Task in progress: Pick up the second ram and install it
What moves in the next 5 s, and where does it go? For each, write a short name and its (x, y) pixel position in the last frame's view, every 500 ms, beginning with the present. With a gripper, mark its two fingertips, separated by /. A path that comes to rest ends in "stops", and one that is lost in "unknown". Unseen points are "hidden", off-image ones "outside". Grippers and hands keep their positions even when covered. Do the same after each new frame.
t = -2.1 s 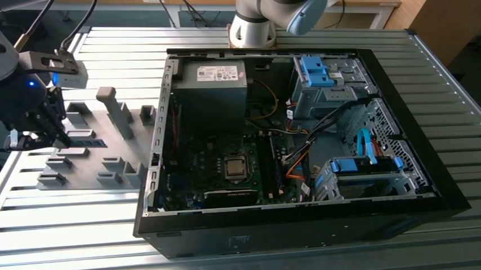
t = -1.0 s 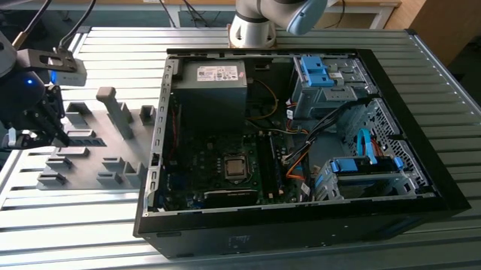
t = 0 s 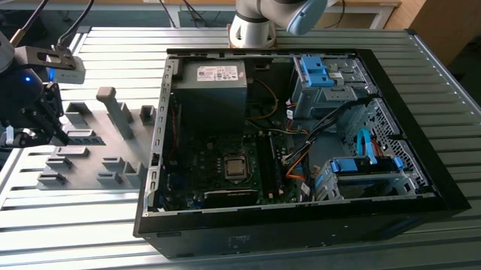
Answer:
green RAM stick: (62, 141) (62, 140) (61, 140) (61, 139) (60, 138) (58, 136) (57, 135) (56, 133) (55, 132) stops
gripper: (64, 141)/(63, 143) (63, 141)/(62, 143) (62, 140)/(62, 142) (62, 140)/(61, 142) (61, 139)/(60, 141) (60, 138)/(59, 140) (58, 136)/(57, 138) (57, 134)/(56, 136) (56, 133)/(55, 135) stops

